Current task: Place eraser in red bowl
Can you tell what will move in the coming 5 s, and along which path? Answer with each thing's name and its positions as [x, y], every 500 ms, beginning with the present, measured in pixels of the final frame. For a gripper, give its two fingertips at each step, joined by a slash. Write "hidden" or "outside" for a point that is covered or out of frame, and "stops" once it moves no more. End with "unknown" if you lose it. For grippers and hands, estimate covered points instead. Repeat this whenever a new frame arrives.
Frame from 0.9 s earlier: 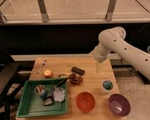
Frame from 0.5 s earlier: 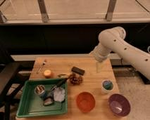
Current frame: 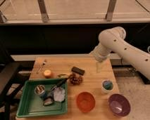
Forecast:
black rectangular eraser: [78, 71] [78, 71] [78, 71] [78, 71] [78, 71] [78, 71] [78, 71] [78, 71] [77, 71] [77, 69] [80, 64]
robot's right gripper: [97, 73]/[90, 57] [97, 73]/[90, 57] [97, 73]/[90, 57] [97, 72]/[90, 57] [93, 70]/[85, 57] [85, 70]/[79, 58] [82, 72]/[76, 60] [83, 75]/[78, 63] [83, 76]/[79, 66] [82, 73]/[80, 70] [85, 66]/[85, 65]

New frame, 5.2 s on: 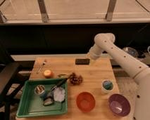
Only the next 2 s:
black rectangular eraser: [82, 62] [90, 69] [91, 80] [92, 91] [92, 98]
robot's right gripper: [88, 64]/[88, 63] [97, 70]/[96, 69] [104, 83]/[103, 82] [106, 96]/[97, 89] [106, 101]/[91, 89]

